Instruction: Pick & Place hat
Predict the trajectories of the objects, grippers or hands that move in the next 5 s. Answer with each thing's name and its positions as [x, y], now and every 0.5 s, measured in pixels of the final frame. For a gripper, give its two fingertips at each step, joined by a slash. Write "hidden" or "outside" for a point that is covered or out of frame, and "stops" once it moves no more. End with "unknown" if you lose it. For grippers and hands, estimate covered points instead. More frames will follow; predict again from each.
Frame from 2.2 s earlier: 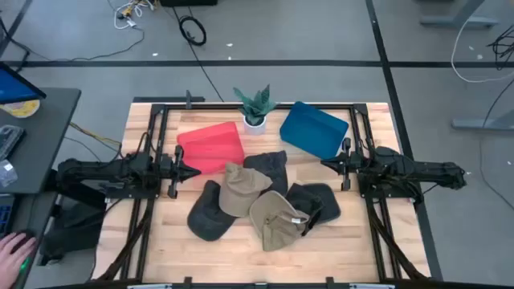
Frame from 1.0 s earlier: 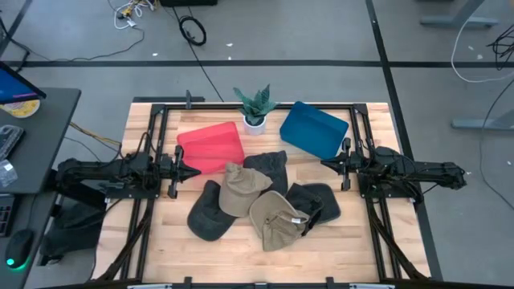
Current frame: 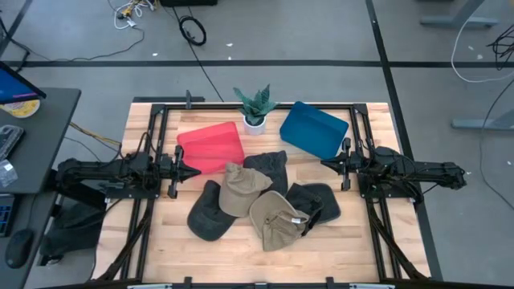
robot's right gripper: [320, 163]/[320, 162] [320, 163]/[320, 162] [320, 163]/[320, 162] [320, 163]/[320, 162] [320, 163]/[320, 162] [351, 142]/[351, 140] [384, 145]/[383, 143] [372, 180]/[370, 179] [335, 170]/[334, 169] [328, 173]/[327, 172] [312, 180]/[312, 179]

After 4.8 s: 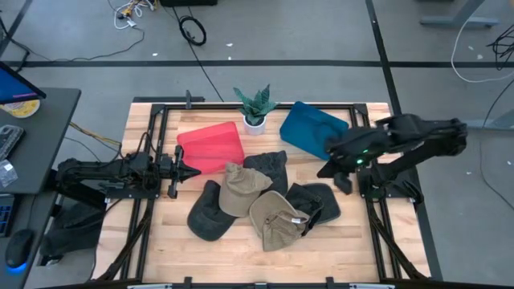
tan cap with white tag: [278, 221] [278, 221] [278, 221] [278, 221] [278, 221] [278, 221] [280, 222] [282, 223] [280, 204] [276, 180] [272, 157]
robot's right gripper: [319, 177]/[319, 176] [297, 183]/[298, 182] [289, 188]/[289, 187] [291, 190]/[292, 187] [285, 198]/[287, 187] [283, 201]/[286, 190] [284, 205]/[285, 197] [285, 201]/[285, 201] [280, 206]/[280, 206] [281, 178]/[281, 177] [292, 147]/[293, 146]

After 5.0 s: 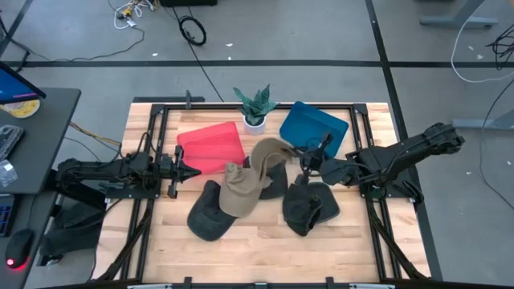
tan cap with white tag: [272, 157] [282, 137] [294, 122] [304, 117] [313, 114] [319, 113] [318, 117] [316, 122] [316, 127] [316, 132] [316, 135]
robot's right gripper: [292, 147]/[293, 146] [301, 134]/[302, 134] [308, 122]/[308, 122] [318, 104]/[318, 104] [316, 112]/[316, 111] [337, 118]/[338, 118] [336, 122]/[336, 122] [333, 125]/[334, 124] [319, 131]/[323, 128] [305, 135]/[315, 128] [314, 136]/[322, 129]

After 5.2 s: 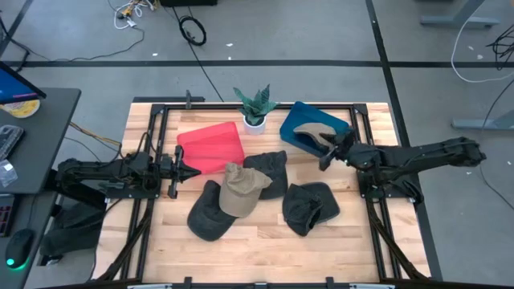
tan cap with white tag: [316, 135] [314, 134] [311, 133] [308, 131] [305, 128] stops
robot's right gripper: [313, 141]/[319, 135] [325, 141]/[331, 137] [319, 146]/[323, 143] [306, 141]/[310, 138] [296, 138]/[299, 135] [299, 137]/[299, 137] [304, 137]/[304, 137] [290, 158]/[291, 156] [287, 171]/[287, 170] [277, 180]/[277, 178] [259, 184]/[259, 183]

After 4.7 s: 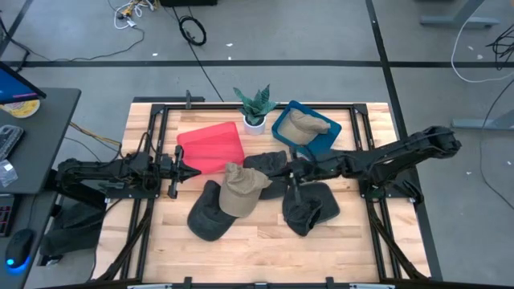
tan cap: [242, 189] [242, 189] [242, 189] [240, 189] [241, 179] [256, 163] [278, 146] [300, 129] [308, 125] stops
robot's right gripper: [269, 179]/[269, 178] [254, 185]/[254, 183] [251, 195]/[250, 186] [251, 197]/[250, 190] [250, 186]/[250, 186] [272, 166]/[272, 166] [296, 149]/[296, 149] [311, 132]/[311, 132] [312, 133]/[312, 133] [309, 138]/[309, 138] [307, 139]/[309, 138]

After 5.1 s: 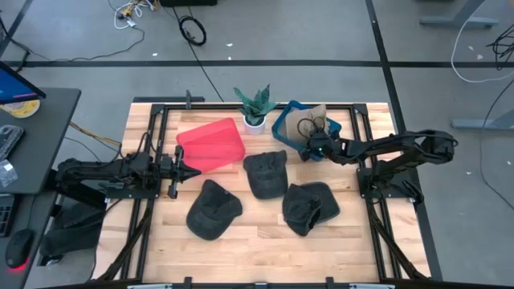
robot's right gripper: [307, 140]/[309, 138] [305, 139]/[311, 135] [303, 128]/[309, 121] [318, 109]/[327, 107] [314, 113]/[322, 112] [313, 126]/[320, 123] [311, 122]/[318, 119] [312, 115]/[319, 113] [300, 137]/[303, 134] [298, 130]/[300, 128] [301, 151]/[298, 148]

